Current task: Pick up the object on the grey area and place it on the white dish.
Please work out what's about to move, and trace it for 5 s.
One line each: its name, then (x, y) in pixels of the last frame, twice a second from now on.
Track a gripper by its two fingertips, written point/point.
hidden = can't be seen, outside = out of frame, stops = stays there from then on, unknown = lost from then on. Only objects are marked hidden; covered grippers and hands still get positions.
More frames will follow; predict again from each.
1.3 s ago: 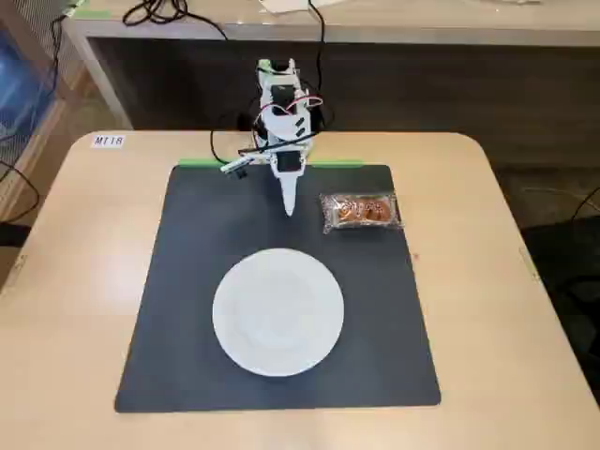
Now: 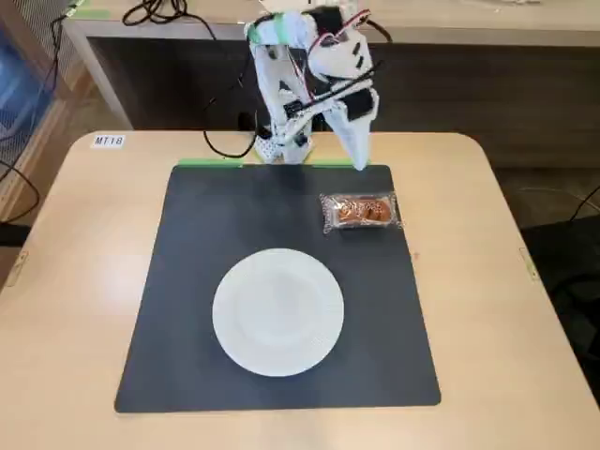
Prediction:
clear-wrapped brown snack: (361, 212) (361, 212) (361, 212) (361, 212) (361, 212) (366, 216) (373, 240) (305, 278) (291, 297) stops
white robot gripper: (360, 170)/(357, 167) (367, 181)/(364, 177) (378, 215)/(367, 186) (368, 229)/(363, 196) (363, 233)/(361, 206) (369, 233)/(366, 219) (387, 259)/(381, 246) (314, 301)/(312, 285) (293, 325)/(293, 301) (287, 261)/(287, 242) (281, 176)/(281, 165)

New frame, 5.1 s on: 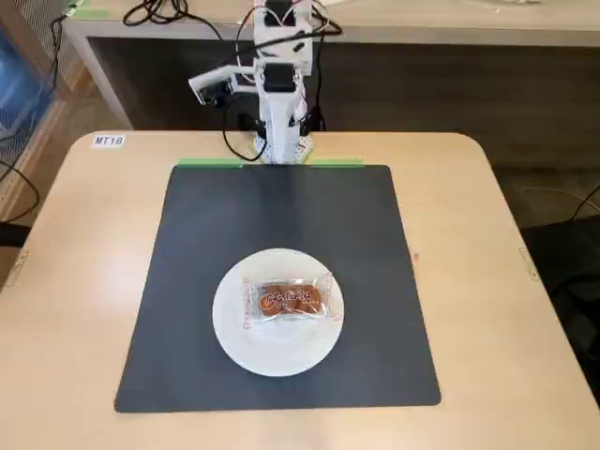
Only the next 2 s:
white robot gripper: (280, 159)/(280, 150) (284, 209)/(284, 195) (286, 217)/(286, 213) stops

